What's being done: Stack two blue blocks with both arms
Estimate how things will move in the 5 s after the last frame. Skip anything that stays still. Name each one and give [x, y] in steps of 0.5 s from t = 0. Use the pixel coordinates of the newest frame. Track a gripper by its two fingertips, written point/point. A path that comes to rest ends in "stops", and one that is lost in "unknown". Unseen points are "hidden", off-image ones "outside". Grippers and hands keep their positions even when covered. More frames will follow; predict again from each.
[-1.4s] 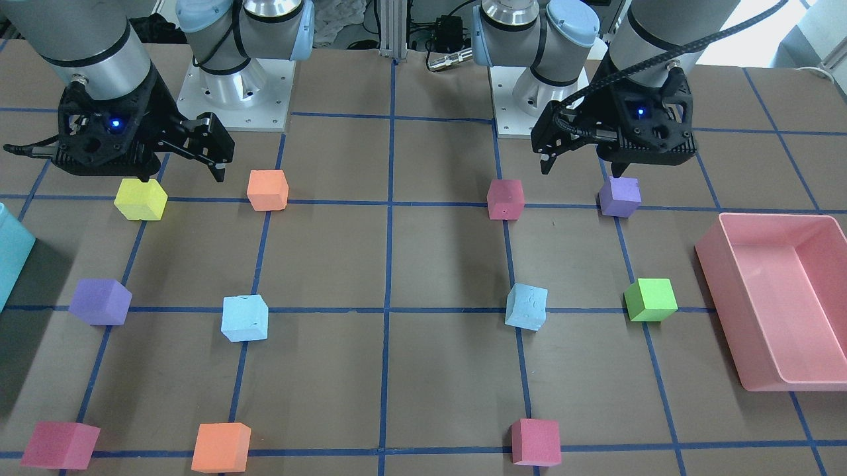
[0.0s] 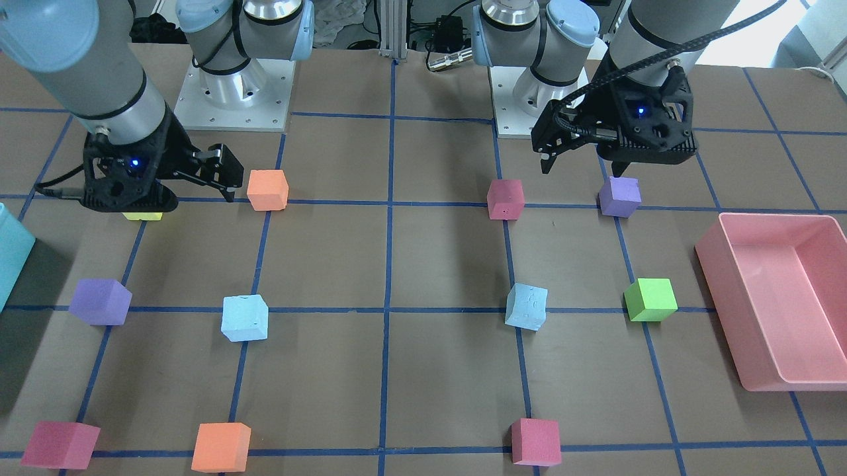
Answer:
light blue block: [245, 317] [245, 317] [245, 317] [245, 317] [245, 317] [270, 329] [314, 349] [349, 362] [369, 366] [380, 368] [380, 368]
robot's left gripper: [611, 173]/[546, 170] [611, 172]/[546, 169] [611, 172]/[546, 169] [605, 175]/[542, 173] [589, 230]/[531, 227] [568, 279]/[516, 275] [557, 303]/[508, 298] [552, 306]/[505, 301] [550, 305]/[504, 300] [548, 311]/[506, 307] [541, 313]/[515, 311]
robot's right gripper: [230, 199]/[165, 199] [249, 273]/[192, 275] [263, 305]/[210, 308] [268, 309]/[217, 312] [268, 312]/[221, 315] [258, 314]/[226, 316] [296, 328]/[263, 327] [379, 358]/[346, 358] [392, 363]/[360, 361] [397, 361]/[365, 360] [406, 362]/[357, 358]

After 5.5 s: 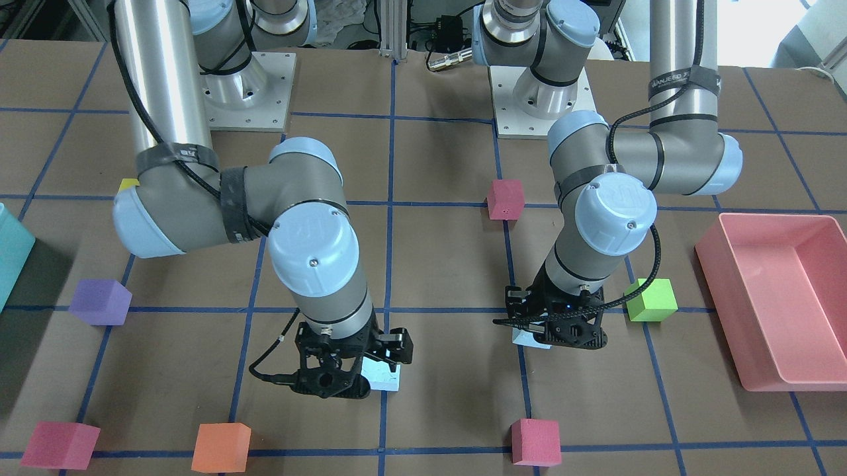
light blue block: [532, 327] [507, 338] [469, 346] [422, 352] [382, 357] stops
robot's left gripper: [549, 327]/[522, 324] [531, 341]/[502, 340] [456, 363]/[426, 364] [408, 352]/[378, 353] [401, 361]/[372, 361] [399, 365]/[370, 366] [412, 361]/[356, 362] [452, 340]/[391, 340] [578, 262]/[509, 253] [593, 184]/[529, 178] [603, 196]/[538, 190]
robot's right gripper: [390, 366]/[333, 361] [308, 314]/[242, 309] [262, 231]/[192, 226] [255, 207]/[185, 204] [251, 203]/[181, 202] [247, 200]/[175, 196] [236, 199]/[165, 193] [215, 190]/[144, 185] [223, 160]/[156, 154] [217, 154]/[149, 148] [215, 151]/[147, 145]

